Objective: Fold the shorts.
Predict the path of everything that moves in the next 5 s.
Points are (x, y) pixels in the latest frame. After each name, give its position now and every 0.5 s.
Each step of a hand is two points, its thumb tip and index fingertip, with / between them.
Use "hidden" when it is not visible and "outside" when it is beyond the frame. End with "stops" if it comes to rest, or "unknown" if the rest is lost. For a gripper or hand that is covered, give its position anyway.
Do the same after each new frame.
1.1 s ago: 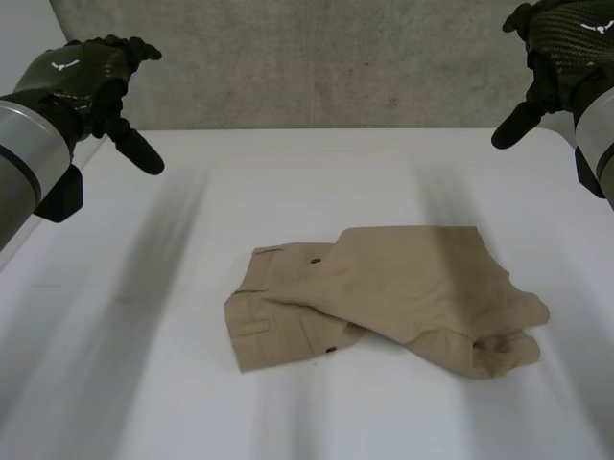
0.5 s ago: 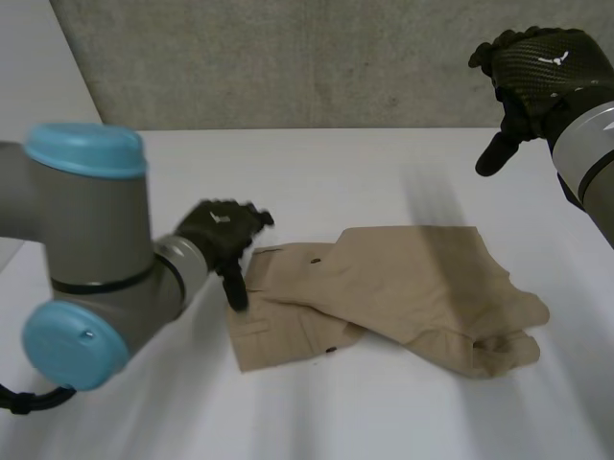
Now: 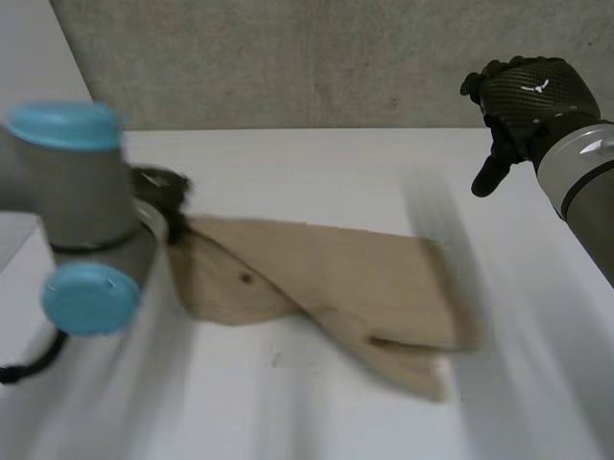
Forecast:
khaki shorts: (324, 289) (120, 249) (245, 285) (296, 300) (297, 290) (295, 265) (290, 235) (289, 219) (293, 226) (297, 232) (302, 251)
left black-gloved robot hand: (179, 237)/(186, 213) (88, 130)/(88, 103) (305, 217)/(322, 168) (276, 250)/(300, 176) (207, 248)/(221, 198) (217, 261)/(230, 222) (225, 287)/(246, 224) (223, 298)/(246, 232) (205, 290)/(219, 248) (187, 281)/(193, 264) (180, 324)/(188, 304)
right black-gloved robot hand: (478, 191)/(463, 91) (478, 192)/(462, 92) (524, 149)/(519, 38) (458, 203)/(441, 108) (383, 244)/(370, 198) (377, 241)/(370, 218) (387, 241)/(374, 218) (398, 250)/(380, 222) (410, 272)/(389, 233) (423, 293)/(398, 244) (432, 305)/(408, 266)

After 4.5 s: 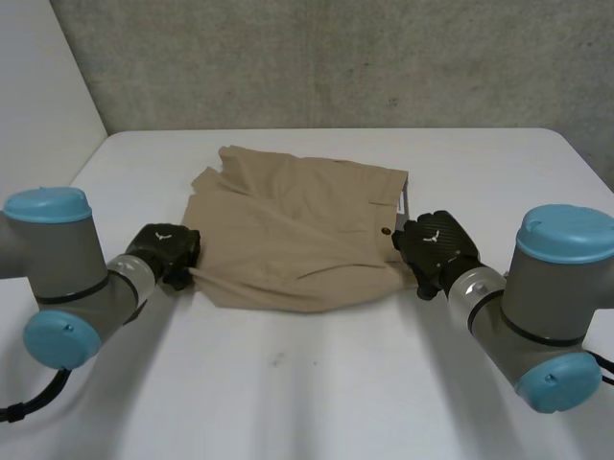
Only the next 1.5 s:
khaki shorts: (297, 232) (302, 251) (306, 270) (309, 286)
left black-gloved robot hand: (187, 281)/(193, 264) (180, 324)/(188, 304) (172, 366)/(183, 345) (166, 401)/(179, 378)
right black-gloved robot hand: (423, 293)/(398, 244) (432, 305)/(408, 266) (442, 317)/(418, 287) (449, 326)/(426, 304)

